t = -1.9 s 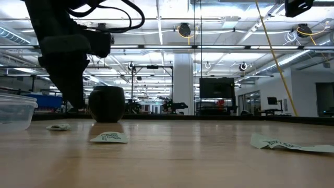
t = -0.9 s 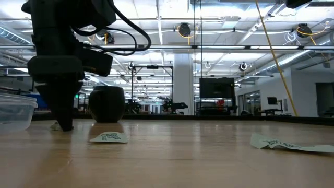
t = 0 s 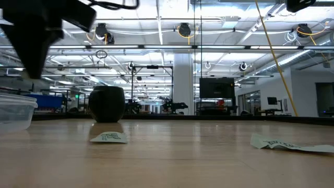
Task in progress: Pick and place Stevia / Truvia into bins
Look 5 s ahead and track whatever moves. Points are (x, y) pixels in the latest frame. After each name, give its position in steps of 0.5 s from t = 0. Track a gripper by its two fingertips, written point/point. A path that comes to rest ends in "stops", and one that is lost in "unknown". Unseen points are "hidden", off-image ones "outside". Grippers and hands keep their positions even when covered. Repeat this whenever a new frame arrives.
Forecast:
crumpled pale green sweetener packet: (32, 76) (17, 114) (11, 126) stops
robot's left gripper: (35, 80)/(34, 80) outside (44, 75)/(36, 75) (142, 31)/(143, 22) (176, 1)/outside (175, 5)/outside (173, 2)/outside (173, 3)/outside (173, 3)/outside (169, 9)/outside (168, 11)/outside
robot's right gripper: outside outside outside (294, 61)/(277, 66) (295, 125)/(278, 125) (267, 143)/(244, 141) (280, 144)/(255, 145) (275, 159)/(260, 159) (278, 147)/(278, 147) outside outside

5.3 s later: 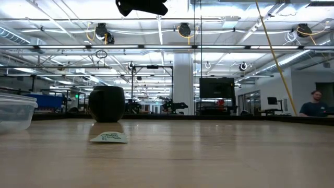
pale green lettered sweetener packet: (110, 137) (110, 137) (110, 137) (118, 136) (123, 129) (93, 95) (25, 57) (6, 99) (5, 125) stops
robot's left gripper: (168, 11)/outside (150, 47)/(153, 38) (116, 111)/(111, 104) (109, 143)/(100, 155) (115, 145)/(113, 150) (95, 97)/(94, 97) (16, 56)/(14, 55) outside (38, 34)/(21, 19) (74, 2)/outside (49, 14)/outside
robot's right gripper: outside outside outside outside outside/(238, 4) outside/(237, 3) outside/(237, 3) outside/(237, 1) outside outside (283, 7)/(271, 17)

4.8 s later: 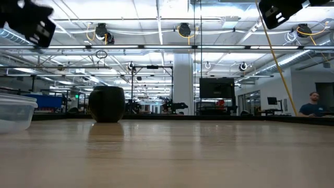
robot's left gripper: (48, 3)/outside outside outside outside (22, 8)/outside stops
robot's right gripper: outside/(260, 4) (325, 4)/(305, 16) (322, 20)/(305, 29) (302, 37)/(291, 43) (295, 41)/(285, 46) (294, 25)/(284, 32) stops

